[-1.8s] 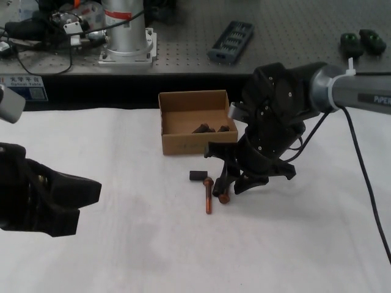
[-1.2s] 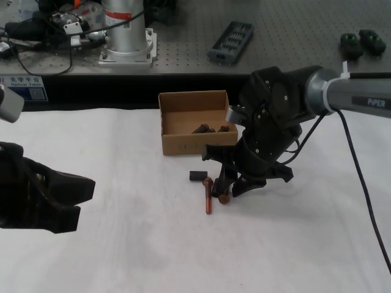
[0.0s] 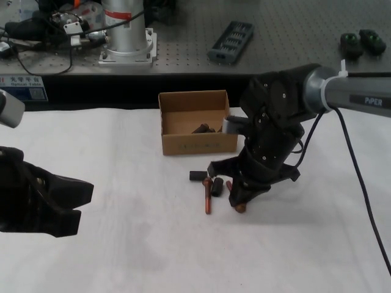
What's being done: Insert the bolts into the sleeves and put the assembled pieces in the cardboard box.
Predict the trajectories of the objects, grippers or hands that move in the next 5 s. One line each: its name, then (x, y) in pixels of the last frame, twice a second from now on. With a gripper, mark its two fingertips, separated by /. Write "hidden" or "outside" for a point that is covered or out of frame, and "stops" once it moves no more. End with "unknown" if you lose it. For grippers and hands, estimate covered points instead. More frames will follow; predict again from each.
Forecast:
copper bolt: (236, 198) (247, 213) (241, 223) (237, 227) (236, 236) stops
left gripper: (92, 197)/(93, 187) (91, 194)/(94, 184) (92, 168)/(96, 158) (92, 168)/(96, 158) (92, 168)/(96, 158) (92, 171)/(94, 161) (91, 180)/(93, 170) (90, 189)/(92, 179) (89, 197)/(91, 186) stops
right gripper: (232, 203)/(239, 201) (255, 220)/(258, 212) (249, 225)/(243, 219) (245, 229)/(233, 222) (249, 235)/(231, 219) (244, 240)/(243, 221) (236, 238)/(244, 228) (228, 236)/(245, 235) (222, 234)/(246, 241) (226, 235)/(246, 242) (232, 235)/(244, 240)

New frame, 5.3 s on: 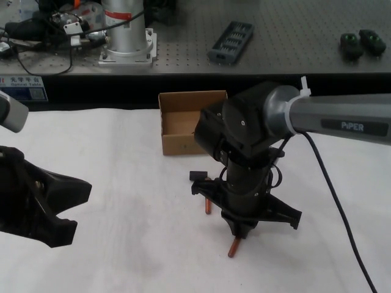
copper bolt: (238, 237) (236, 238) (256, 175) (315, 152) (374, 130) (384, 126) (382, 123) (382, 123) (382, 123) (371, 106) (316, 68)
copper bolt: (208, 195) (208, 195) (208, 195) (208, 195) (208, 195) (208, 195) (209, 195) (188, 198) stops
black sleeve: (218, 187) (218, 187) (218, 187) (218, 187) (218, 187) (218, 187) (218, 188) hidden hidden hidden (254, 101)
left gripper: (89, 197)/(91, 187) (89, 197)/(92, 187) (108, 206)/(111, 197) (161, 198)/(156, 190) (213, 190)/(201, 184) (226, 190)/(211, 185) (227, 193)/(210, 188) (222, 198)/(211, 193) (219, 197)/(208, 192) (248, 166)/(240, 158) (251, 125)/(250, 116)
right gripper: (235, 236)/(243, 238) (232, 235)/(241, 237) (251, 170)/(260, 171) (309, 147)/(319, 146) (367, 123)/(378, 122) (376, 120)/(388, 119) (375, 118)/(387, 117) (375, 118)/(387, 116) (375, 118)/(387, 116) (365, 101)/(373, 95) (314, 62)/(316, 53)

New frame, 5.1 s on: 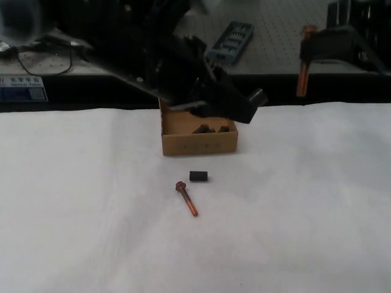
copper bolt: (305, 60) (296, 47) (287, 34) (277, 21) (271, 28) (264, 34) (251, 48) (236, 51) (211, 83) (185, 115) (178, 124)
black sleeve: (254, 101) (257, 86) (259, 72) (262, 57) (262, 46) (262, 35) (257, 34) (242, 42) (215, 76) (187, 111) (179, 122)
left gripper: (252, 117)/(252, 107) (256, 103)/(255, 93) (259, 89)/(258, 79) (263, 76)/(261, 65) (264, 66)/(262, 56) (265, 56)/(262, 46) (261, 50)/(256, 42) (241, 60)/(236, 53) (217, 86)/(211, 79) (193, 112)/(185, 106) (187, 107)/(176, 111)
right gripper: (304, 54)/(305, 45) (295, 39)/(297, 35) (287, 25)/(290, 25) (278, 10)/(282, 15) (276, 12)/(280, 18) (274, 13)/(277, 21) (267, 20)/(279, 41) (296, 66)/(299, 73) (315, 84)/(317, 91) (334, 103)/(335, 109) (337, 106)/(339, 113)

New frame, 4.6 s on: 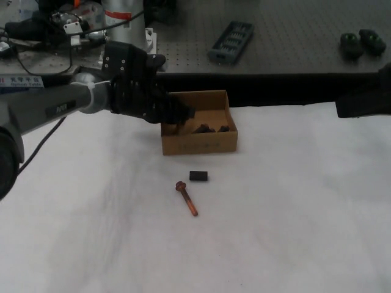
black sleeve: (182, 118) (178, 123) (175, 126) stops
left gripper: (188, 117)/(180, 111) (186, 104)/(174, 111) (172, 107)/(158, 131) (136, 159)/(127, 171) (109, 212)/(109, 187) (108, 205)/(110, 192) (110, 199)/(112, 188) (111, 193)/(114, 182) (112, 190)/(115, 179) stops
right gripper: (337, 106)/(339, 113) (337, 106)/(339, 113) (338, 110)/(340, 117) (339, 117)/(342, 125) (322, 123)/(323, 127) (278, 130)/(275, 126) (246, 150)/(244, 140) (218, 172)/(217, 158) (201, 185)/(201, 169) (201, 184)/(201, 170) (204, 181)/(204, 169)

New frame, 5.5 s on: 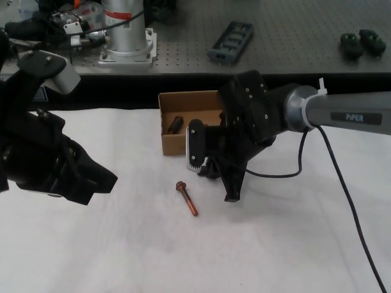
black sleeve: (206, 172) (208, 154) (249, 145) (309, 191) (335, 193) (336, 192) (337, 191) (339, 190) (341, 189) stops
left gripper: (112, 190)/(115, 179) (112, 190)/(115, 179) (122, 181)/(126, 151) (164, 182)/(181, 176) (164, 204)/(190, 194) (171, 199)/(195, 187) (172, 192)/(196, 179) (173, 196)/(195, 185) (175, 199)/(194, 190) (177, 199)/(193, 191) (183, 197)/(195, 192)
right gripper: (210, 176)/(210, 167) (211, 160)/(212, 151) (252, 153)/(255, 143) (313, 200)/(317, 189) (341, 204)/(345, 190) (342, 203)/(346, 190) (343, 202)/(347, 189) (344, 201)/(349, 188) (346, 200)/(351, 187) stops

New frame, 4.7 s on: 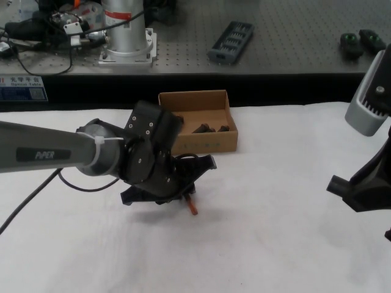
copper bolt: (188, 197) (192, 197) (173, 184) (151, 157) (141, 117) (141, 93) (141, 83) (141, 80) (157, 83) (145, 78) (148, 81)
black sleeve: (342, 189) (343, 188) (329, 178) (277, 163) (200, 142) (179, 147) (168, 144) (163, 135) (162, 133) (164, 134) (166, 131)
left gripper: (178, 198)/(193, 190) (186, 197)/(195, 192) (170, 181)/(178, 176) (151, 151)/(155, 144) (142, 107)/(142, 98) (144, 83)/(142, 73) (144, 72)/(142, 62) (144, 69)/(141, 60) (160, 71)/(157, 62) (149, 67)/(146, 58) (152, 70)/(149, 60)
right gripper: (347, 200)/(351, 186) (348, 199)/(353, 186) (333, 189)/(337, 176) (281, 175)/(285, 163) (204, 154)/(209, 143) (183, 159)/(188, 149) (172, 156)/(177, 145) (167, 148)/(172, 137) (166, 145)/(171, 134) (167, 146)/(172, 136) (169, 143)/(175, 132)

